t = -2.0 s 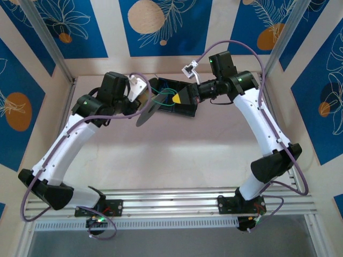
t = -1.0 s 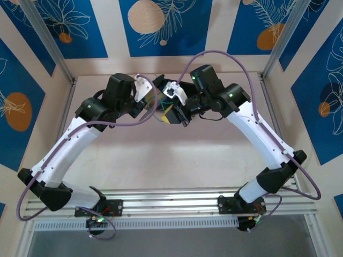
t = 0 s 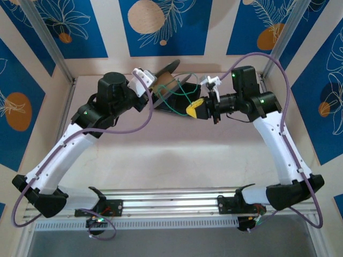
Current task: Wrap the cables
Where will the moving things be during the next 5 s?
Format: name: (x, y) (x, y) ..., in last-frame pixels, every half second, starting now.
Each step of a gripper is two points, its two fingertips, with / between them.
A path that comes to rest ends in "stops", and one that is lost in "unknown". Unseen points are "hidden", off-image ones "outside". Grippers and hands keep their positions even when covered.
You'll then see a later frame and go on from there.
gray cable spool: (165, 85) (164, 84) (160, 81) (158, 74) (153, 71) (153, 74) (152, 77) (149, 71) stops
green cable: (177, 93) (173, 91) (173, 89) (181, 83) (183, 74) (185, 76) (187, 78) (188, 91) (190, 98) stops
robot's left gripper: (148, 83)/(148, 84) (149, 84)/(150, 85) (145, 87)/(146, 87) (143, 81)/(143, 82) (137, 79)/(137, 79) (136, 80)/(137, 80) (138, 86)/(139, 86) (134, 72)/(135, 72) (141, 82)/(142, 82) (137, 79)/(138, 79) (134, 78)/(135, 77)
robot's right gripper: (187, 112)/(187, 112) (165, 116)/(165, 116) (171, 122)/(175, 111) (191, 94)/(193, 96) (207, 99)/(207, 107) (191, 94)/(195, 95) (190, 84)/(190, 84) (199, 104)/(199, 103) (215, 90)/(216, 90) (207, 107)/(207, 107) (208, 108)/(208, 108)

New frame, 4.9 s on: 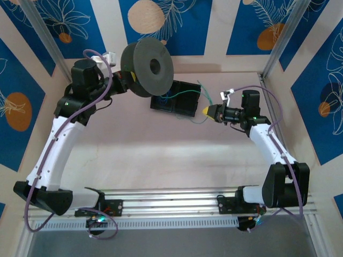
gray cable spool: (147, 67) (156, 99) (151, 100) (145, 98) (133, 91) (127, 84) (128, 70) (129, 61) (128, 61) (133, 69) (145, 89)
green cable: (188, 100) (193, 83) (173, 82) (155, 82) (143, 96) (144, 117) (148, 124) (157, 115) (171, 103) (178, 102) (187, 100)
robot's left gripper: (133, 75)/(133, 75) (141, 102)/(141, 102) (148, 110)/(149, 111) (139, 102)/(139, 102) (124, 96)/(124, 95) (119, 90)/(120, 90) (114, 75)/(114, 75) (121, 68)/(121, 67) (111, 71)/(112, 71) (115, 77)/(116, 76) (130, 94)/(130, 94)
robot's right gripper: (203, 111)/(203, 112) (210, 84)/(210, 84) (196, 69)/(196, 69) (162, 81)/(162, 81) (152, 105)/(152, 105) (155, 134)/(156, 134) (166, 146)/(166, 146) (177, 131)/(177, 131) (199, 118)/(199, 118) (204, 113)/(204, 113) (211, 100)/(212, 100)

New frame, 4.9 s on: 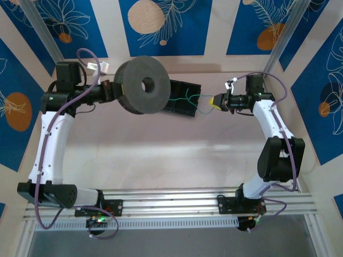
gray cable spool: (143, 85) (154, 104) (157, 106) (157, 97) (158, 90) (160, 88) (161, 87) (156, 87) (149, 86) (154, 84) (153, 79)
green cable: (187, 101) (189, 96) (180, 90) (170, 88) (168, 91) (169, 96) (166, 101) (155, 106) (149, 106) (154, 106) (144, 87)
robot's left gripper: (125, 90)/(125, 90) (137, 103)/(138, 103) (144, 105)/(144, 106) (142, 98)/(142, 98) (144, 88)/(144, 88) (146, 86)/(147, 86) (146, 83)/(146, 84) (145, 87)/(145, 88) (139, 91)/(140, 92) (141, 91)/(142, 90) (140, 87)/(140, 87)
robot's right gripper: (210, 103)/(210, 103) (214, 91)/(214, 91) (206, 73)/(206, 73) (179, 75)/(179, 75) (189, 80)/(189, 80) (203, 89)/(203, 89) (168, 113)/(168, 113) (146, 117)/(146, 117) (141, 121)/(142, 121) (151, 126)/(153, 125) (163, 121)/(166, 120)

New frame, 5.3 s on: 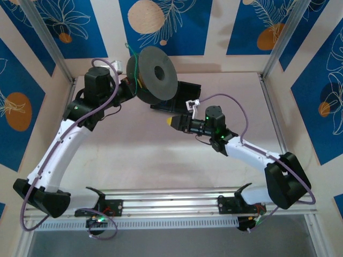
gray cable spool: (152, 75) (152, 78) (151, 80) (151, 84) (147, 81) (138, 68) (140, 67) (147, 75) (155, 86) (162, 96) (163, 107)
green cable: (135, 72) (139, 72) (144, 76) (148, 81) (147, 89) (141, 100) (156, 100) (169, 99) (173, 101) (178, 104) (175, 107)
robot's left gripper: (139, 83)/(139, 83) (139, 86)/(139, 86) (138, 88)/(138, 88) (139, 93)/(140, 93) (141, 93)/(141, 93) (131, 81)/(132, 81) (123, 76)/(124, 75) (127, 80)/(127, 80) (128, 80)/(128, 80) (145, 95)/(145, 95) (148, 105)/(148, 106)
robot's right gripper: (167, 120)/(171, 121) (178, 113)/(179, 119) (160, 85)/(162, 85) (141, 93)/(147, 94) (143, 90)/(144, 91) (144, 118)/(144, 117) (174, 129)/(174, 129) (193, 112)/(193, 112) (192, 101)/(192, 101) (196, 103)/(196, 103) (197, 106)/(197, 106)

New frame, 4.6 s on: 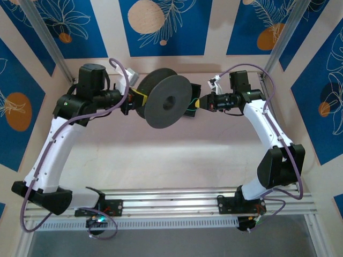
gray cable spool: (163, 99) (163, 109) (168, 104) (169, 102) (169, 100) (170, 99) (170, 101) (170, 102) (171, 108) (170, 113) (173, 114)
green cable: (178, 104) (174, 108) (178, 110) (179, 108) (179, 106) (179, 105) (179, 108) (179, 111) (179, 117) (178, 122) (179, 123)
robot's left gripper: (145, 97)/(146, 97) (149, 106)/(149, 106) (154, 103)/(154, 103) (150, 96)/(150, 97) (150, 95)/(150, 96) (156, 101)/(156, 102) (156, 112)/(156, 113) (159, 107)/(159, 108) (161, 113)/(161, 113) (163, 119)/(163, 119) (166, 118)/(167, 119)
robot's right gripper: (196, 105)/(197, 105) (195, 106)/(195, 106) (187, 112)/(187, 112) (181, 100)/(181, 100) (181, 95)/(181, 95) (186, 108)/(186, 108) (183, 125)/(183, 125) (189, 117)/(189, 117) (187, 129)/(187, 129) (184, 136)/(184, 136) (189, 132)/(190, 134)

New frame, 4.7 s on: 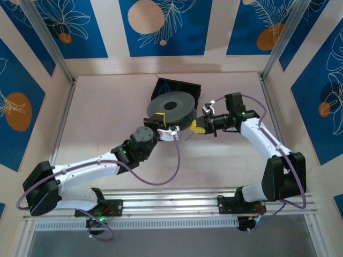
gray cable spool: (172, 111) (174, 116) (175, 121) (174, 126) (173, 127) (171, 124) (168, 117) (160, 110) (149, 107) (137, 114) (131, 124)
green cable: (180, 120) (179, 125) (178, 128) (176, 128) (174, 128) (172, 125) (169, 119) (162, 113) (153, 111) (141, 118) (135, 127)
robot's left gripper: (164, 115)/(164, 116) (169, 123)/(169, 124) (171, 124)/(171, 125) (168, 127)/(168, 127) (165, 130)/(166, 130) (165, 127)/(165, 127) (160, 119)/(161, 119) (146, 111)/(147, 111) (137, 114)/(138, 114) (122, 120)/(123, 120) (123, 129)/(124, 129)
robot's right gripper: (189, 127)/(190, 128) (186, 137)/(187, 138) (188, 131)/(188, 132) (181, 130)/(181, 130) (173, 127)/(173, 127) (171, 123)/(174, 124) (166, 117)/(172, 118) (159, 139)/(167, 139) (183, 131)/(191, 134) (188, 122)/(195, 129) (166, 85)/(174, 88)

